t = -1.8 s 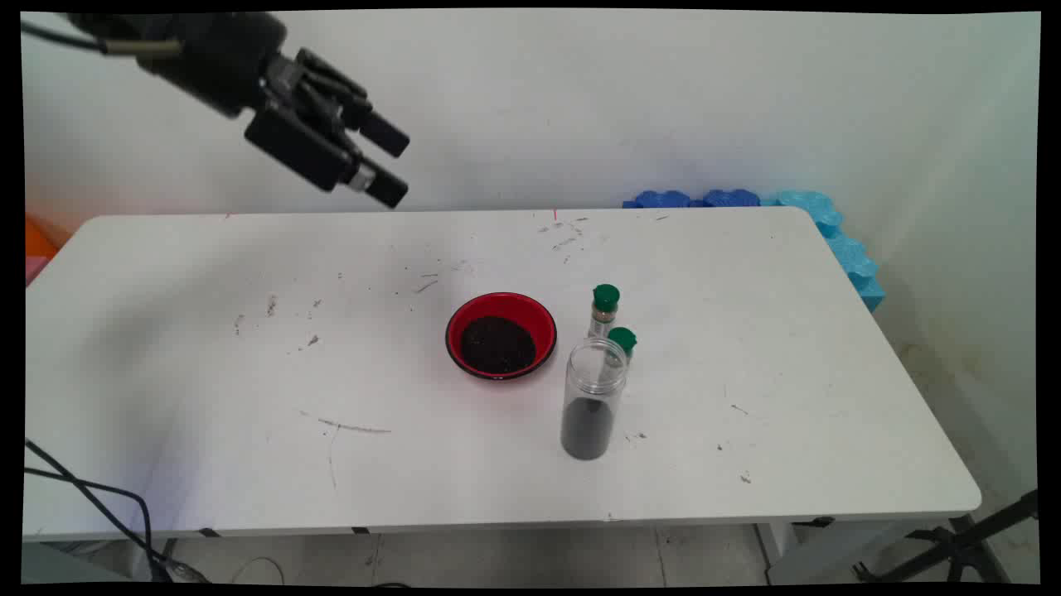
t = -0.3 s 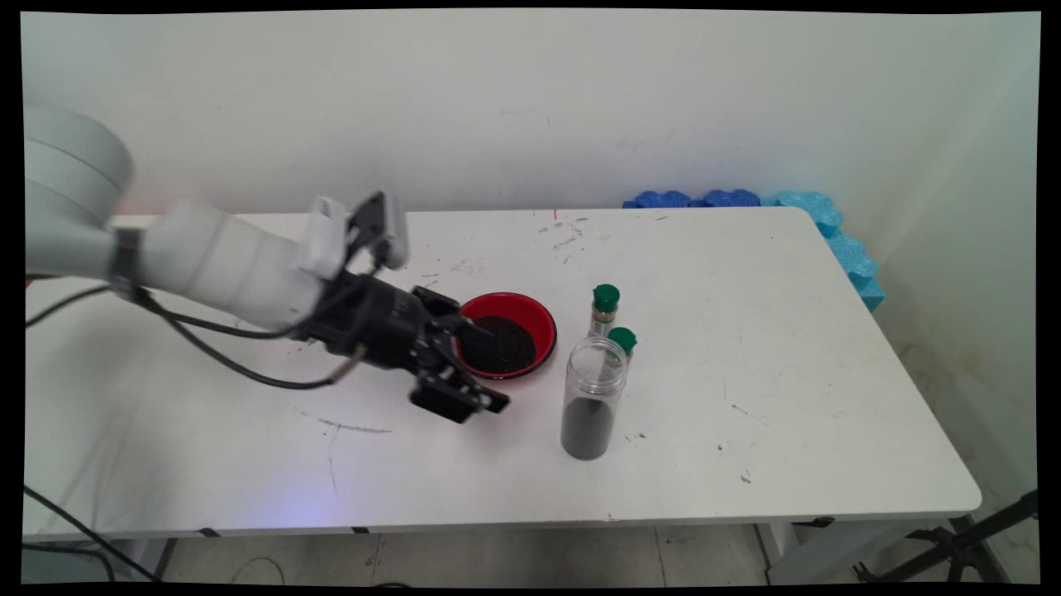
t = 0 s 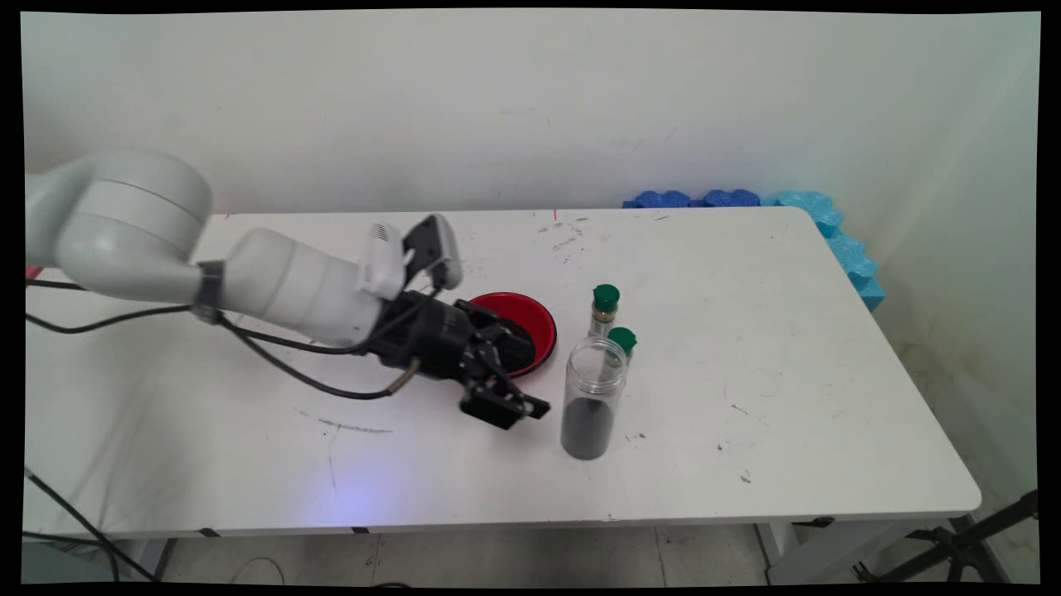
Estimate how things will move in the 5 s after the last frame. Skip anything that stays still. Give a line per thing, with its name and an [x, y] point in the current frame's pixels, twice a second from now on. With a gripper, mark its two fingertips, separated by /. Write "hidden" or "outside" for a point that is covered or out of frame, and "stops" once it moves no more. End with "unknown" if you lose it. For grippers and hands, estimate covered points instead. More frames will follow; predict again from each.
clear plastic jar with black grains: [592, 397] [592, 397] [592, 397] [593, 390] [595, 382] [582, 362] [555, 333] [529, 315] [519, 306] stops
black two-finger gripper: [545, 411]/[529, 348] [580, 416]/[560, 356] [597, 422]/[577, 363] [602, 412]/[582, 354] [606, 401]/[588, 346] [596, 378]/[581, 329] [569, 348]/[557, 307] [546, 323]/[537, 295] [537, 303]/[529, 289] [532, 291]/[524, 291] [526, 286]/[517, 300]

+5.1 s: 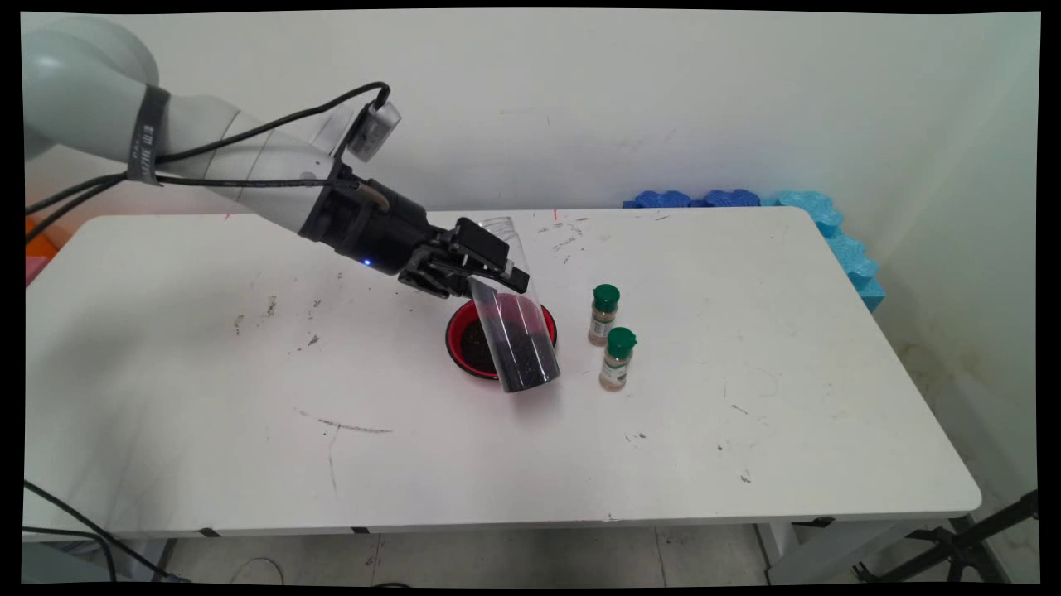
clear plastic jar with black grains: [511, 306] [516, 310] [521, 313] [528, 316] [534, 311] [542, 300] [549, 288] [555, 280] [558, 275] [560, 270] [563, 265]
black two-finger gripper: [526, 285]/[516, 301] [529, 279]/[510, 308] [533, 275]/[506, 315] [535, 275]/[509, 319] [537, 270]/[514, 318] [540, 264]/[520, 315] [544, 255]/[527, 308] [548, 249]/[536, 303] [549, 245]/[539, 301] [549, 242]/[542, 298] [551, 240]/[547, 295]

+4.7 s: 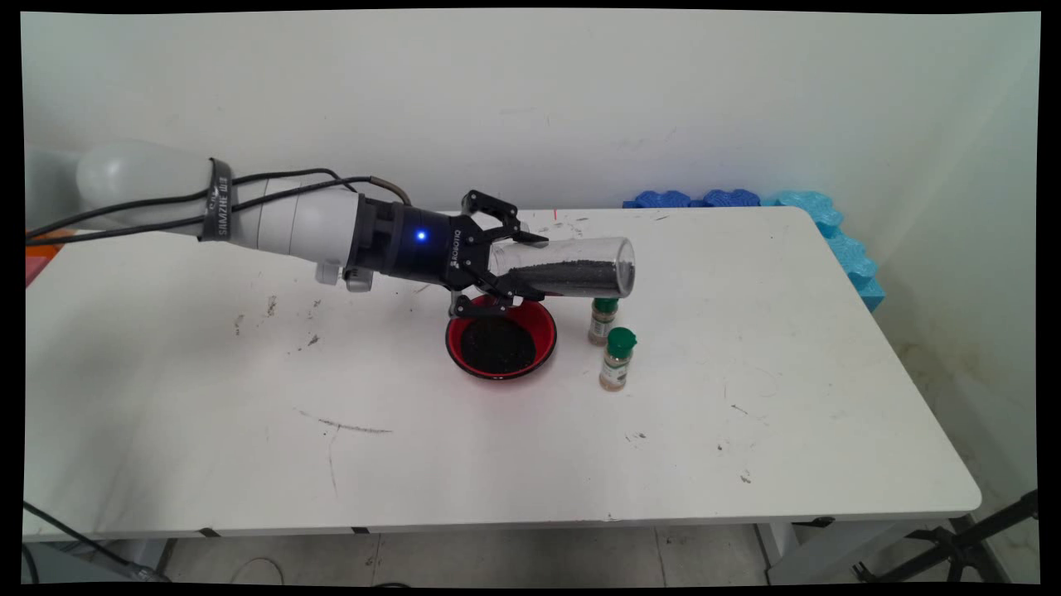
clear plastic jar with black grains: [560, 268] [565, 263] [569, 258] [574, 253] [573, 255] [570, 263] [570, 259] [569, 243] [569, 214] [568, 180] [566, 184]
black two-finger gripper: [549, 242]/[544, 296] [552, 239]/[549, 293] [556, 236]/[555, 290] [559, 233]/[560, 286] [559, 233]/[559, 287] [559, 233]/[553, 288] [563, 224]/[549, 278] [567, 203]/[547, 252] [574, 171]/[547, 209] [579, 148]/[547, 174] [580, 174]/[555, 173]

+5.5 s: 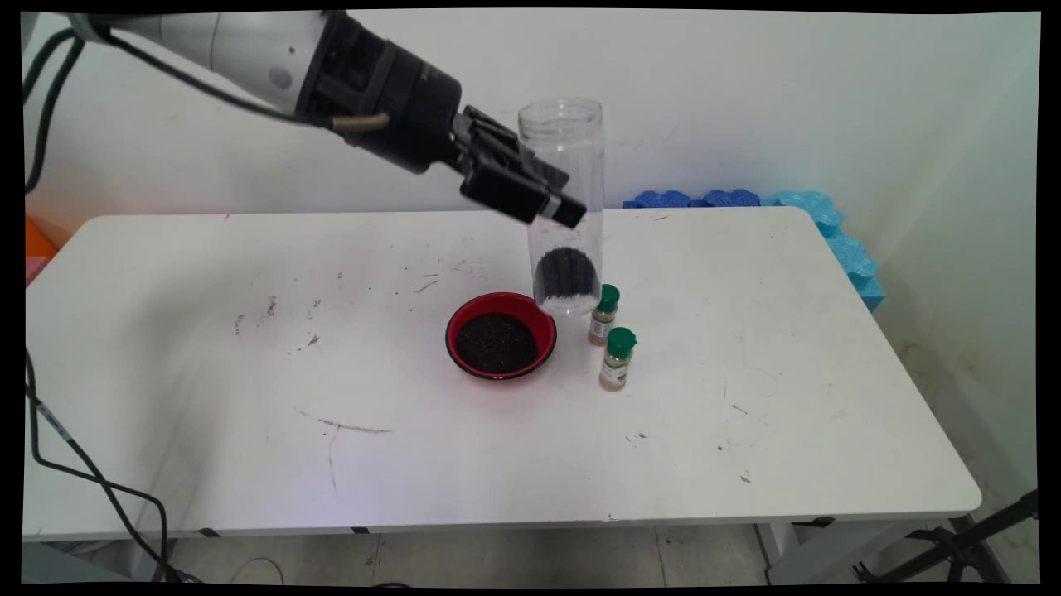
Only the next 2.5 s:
clear plastic jar with black grains: [564, 205] [573, 247] [582, 308] [584, 356] [591, 374] [595, 381]
black two-finger gripper: [580, 217]/[565, 180] [588, 267]/[575, 222] [597, 328]/[584, 277] [597, 377]/[585, 323] [604, 395]/[589, 340] [612, 399]/[594, 346]

